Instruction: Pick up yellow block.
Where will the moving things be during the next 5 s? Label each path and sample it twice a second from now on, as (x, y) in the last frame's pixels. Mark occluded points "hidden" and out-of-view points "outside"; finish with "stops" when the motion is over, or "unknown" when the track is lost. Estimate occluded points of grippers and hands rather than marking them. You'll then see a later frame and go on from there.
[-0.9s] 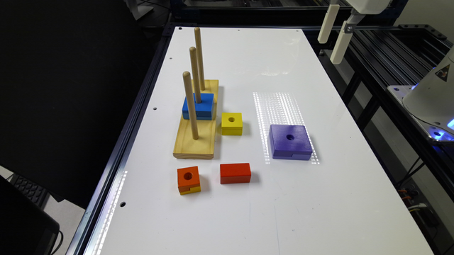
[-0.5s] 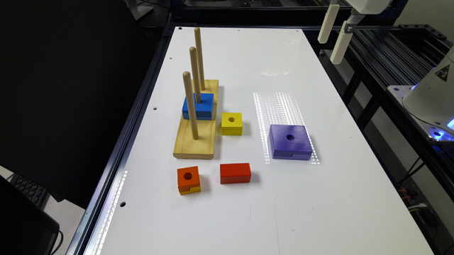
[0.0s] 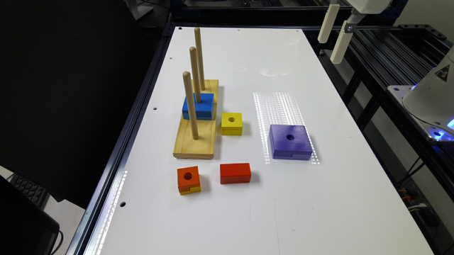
gripper: (326, 47) (326, 48) (325, 47) (313, 49) (294, 55) (280, 58) (278, 62) (269, 63) (258, 65) (253, 61) (242, 62)

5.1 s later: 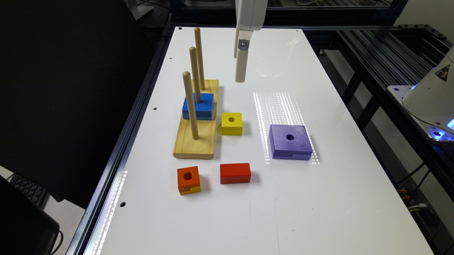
yellow block: (232, 124) (232, 124) (232, 124) (232, 124) (232, 124) (232, 124) (232, 124) (232, 124) (231, 123) (231, 123) (231, 109)
gripper: (240, 63) (239, 74) (237, 87) (236, 97) (235, 107) (234, 108) (235, 112) (234, 118) (233, 119) (231, 119) (231, 107)

